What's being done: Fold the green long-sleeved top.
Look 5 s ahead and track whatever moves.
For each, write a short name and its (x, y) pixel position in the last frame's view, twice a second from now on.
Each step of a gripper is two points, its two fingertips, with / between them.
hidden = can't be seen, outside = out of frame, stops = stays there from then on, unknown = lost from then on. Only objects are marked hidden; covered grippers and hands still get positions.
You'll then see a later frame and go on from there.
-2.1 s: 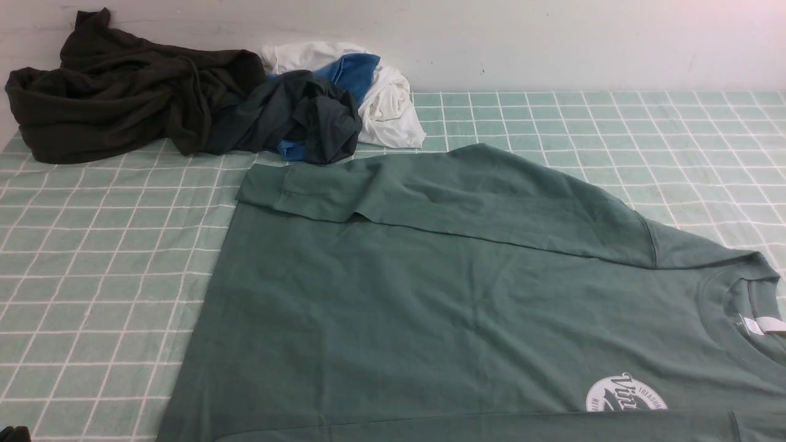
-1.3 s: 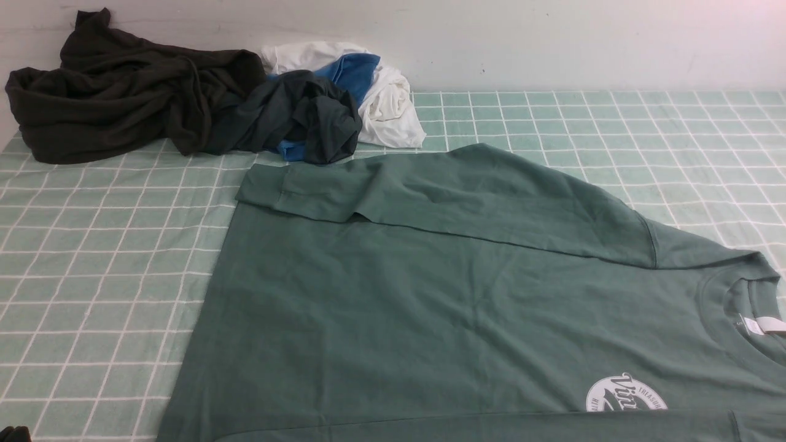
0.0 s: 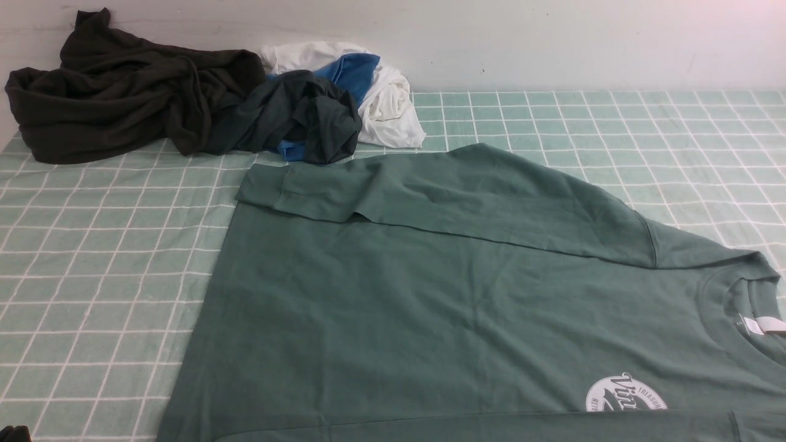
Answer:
robot's left gripper: outside outside (105, 431)/(105, 431) (105, 419)/(105, 419) (68, 356)/(68, 356) (153, 432)/(158, 437) outside (235, 423)/(237, 425) (267, 252)/(268, 253) (272, 264)/(273, 265) (278, 266)/(279, 268)
robot's right gripper: outside outside outside outside outside outside (714, 427)/(714, 427) (712, 422)/(712, 422) (760, 413)/(760, 413) (736, 420)/(747, 420) (719, 403)/(756, 405)

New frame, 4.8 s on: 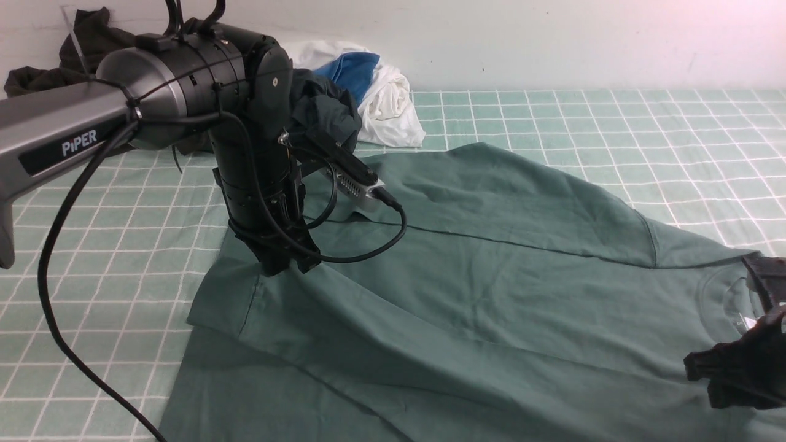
robot's left gripper: (274, 269)/(275, 271) (282, 262)/(283, 263) (295, 238)/(298, 240) (247, 188)/(290, 207) (236, 185)/(276, 192) (255, 191)/(262, 192) (254, 179)/(259, 180) (219, 237)/(224, 238) (183, 377)/(221, 386) outside outside
robot's right gripper: (718, 401)/(755, 402) (726, 405)/(742, 406) (766, 386)/(770, 386) (756, 330)/outside (745, 281)/outside (743, 279)/outside (731, 275)/(778, 277) (701, 289)/(744, 291) (650, 385)/(688, 367) outside/(667, 420) outside/(671, 417)

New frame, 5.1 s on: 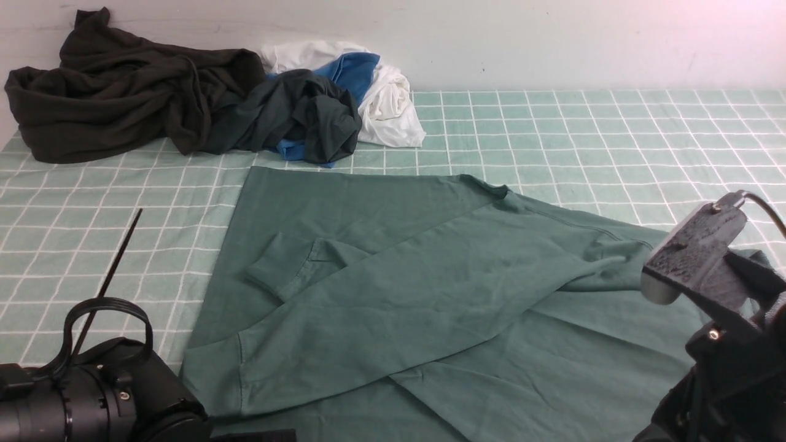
green long-sleeved top: (462, 320) (462, 320) (462, 320) (462, 320) (459, 308) (458, 252) (463, 242) (467, 246) (467, 246) (467, 246) (448, 241)
robot's left gripper: outside outside outside outside outside (221, 155)/(222, 156) (249, 137)/(258, 148) (229, 170)/(250, 180) (265, 211)/(265, 211) (262, 217)/(262, 217) (184, 108)/(184, 108)
robot's right gripper: outside/(671, 417) outside/(667, 419) outside outside (657, 361)/(657, 358) (625, 179)/(626, 177) (580, 175)/(597, 161) (684, 187)/(724, 182) (744, 274)/outside (737, 285)/(767, 288) outside

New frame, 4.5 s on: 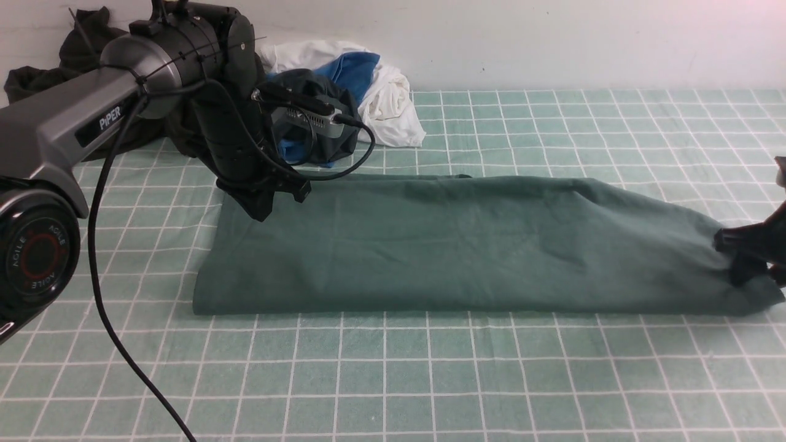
green long-sleeved top: (467, 246) (448, 241) (430, 237) (408, 249) stops
robot's left gripper: (262, 217)/(262, 217) (184, 108)/(184, 108) outside (58, 80)/(58, 80) outside outside outside stops
robot's right gripper: (737, 285)/(767, 288) outside (484, 123)/(488, 121) (303, 195)/(334, 187) (344, 253)/(379, 232) (328, 171)/(361, 149) (516, 135)/(530, 125) (719, 209)/(722, 206) (748, 270)/(748, 270) (784, 264)/(784, 264) outside

